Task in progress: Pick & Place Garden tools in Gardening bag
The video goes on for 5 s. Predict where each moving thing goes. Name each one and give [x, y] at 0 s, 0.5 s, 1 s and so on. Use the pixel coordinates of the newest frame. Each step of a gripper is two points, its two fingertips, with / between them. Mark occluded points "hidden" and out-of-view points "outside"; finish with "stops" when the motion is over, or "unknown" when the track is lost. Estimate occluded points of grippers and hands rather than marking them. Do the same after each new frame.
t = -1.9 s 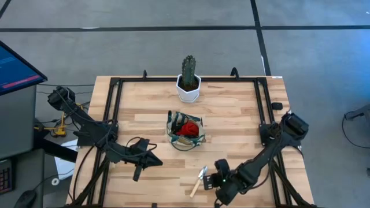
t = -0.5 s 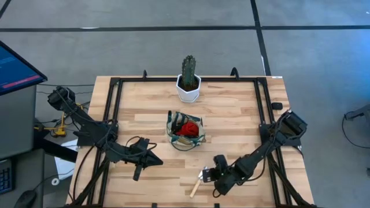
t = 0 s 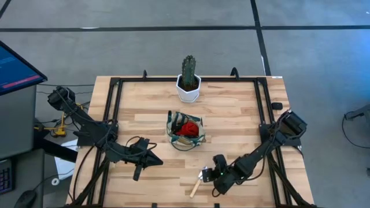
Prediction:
small trowel with wooden handle: [199, 181] [199, 181] [199, 181] [199, 181] [198, 181] [197, 176] [195, 162] [194, 148] [192, 143] stops
robot's left gripper: [163, 163]/[163, 163] [163, 163]/[163, 163] [163, 163]/[163, 163] [163, 164]/[163, 164] [163, 163]/[163, 163] [163, 164]/[163, 164] [162, 163]/[162, 163] [163, 161]/[163, 161] [171, 152]/[171, 154] [180, 151]/[179, 155] [186, 148]/[185, 152]
robot's right gripper: [205, 175]/[210, 174] [203, 170]/[208, 170] [204, 171]/[208, 171] [198, 175]/[201, 175] [199, 174]/[199, 174] [196, 170]/[196, 170] [197, 153]/[197, 153] [196, 141]/[196, 141] [194, 134]/[194, 134] [192, 134]/[192, 134] [189, 131]/[189, 131]

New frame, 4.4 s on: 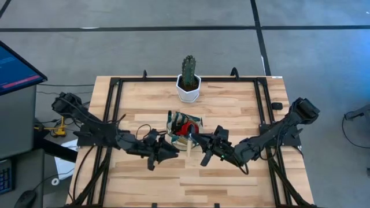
robot's left gripper: [179, 152]/[178, 156] [184, 146]/[183, 149] [189, 151]/[187, 154] [184, 146]/[184, 150] [189, 146]/[188, 153] [189, 144]/[188, 150] [189, 141]/[189, 145] stops

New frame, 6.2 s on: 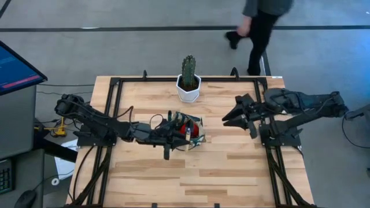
robot's left gripper: [190, 140]/[190, 141] [188, 141]/[188, 143] [188, 141]/[188, 143] [188, 141]/[188, 143] [188, 138]/[189, 140] [188, 137]/[189, 140] [188, 135]/[189, 139] [186, 129]/[187, 138] [174, 120]/[174, 128] stops
robot's right gripper: [223, 125]/[222, 120] [211, 122]/[210, 117] [200, 134]/[199, 129] [190, 137]/[189, 132] [188, 134]/[187, 131] [187, 130]/[187, 129] [188, 127]/[188, 127] [188, 126]/[188, 126] [189, 128]/[189, 128] [185, 129]/[185, 129] [181, 131]/[181, 131]

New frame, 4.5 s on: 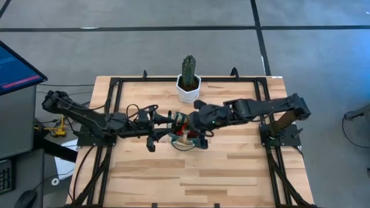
robot's right gripper: [185, 129]/[185, 129] [181, 131]/[181, 131] [181, 130]/[181, 130] [181, 134]/[181, 134] [181, 136]/[181, 136] [179, 133]/[179, 133] [179, 133]/[179, 133] [180, 133]/[181, 132] [185, 128]/[185, 124] [188, 126]/[188, 126] [199, 121]/[199, 121]

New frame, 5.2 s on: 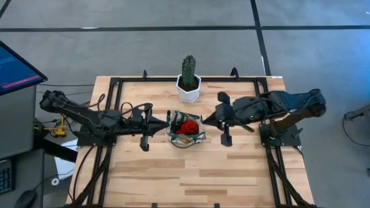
robot's left gripper: [170, 124]/[170, 124] [164, 115]/[164, 115] [155, 107]/[155, 107] [139, 106]/[139, 106] [133, 111]/[133, 111] [140, 112]/[140, 112] [144, 125]/[144, 125] [146, 132]/[146, 132] stops
robot's right gripper: [203, 122]/[203, 122] [214, 115]/[214, 115] [225, 109]/[225, 109] [241, 101]/[241, 101] [254, 98]/[254, 98] [259, 98]/[259, 98] [257, 102]/[257, 102] [256, 105]/[256, 105] [254, 107]/[254, 107] [257, 121]/[257, 121] [241, 133]/[241, 133]

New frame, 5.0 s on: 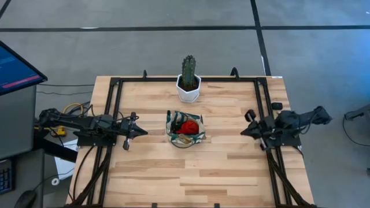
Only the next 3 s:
robot's right gripper: [241, 133]/[241, 133] [236, 140]/[236, 140] stops

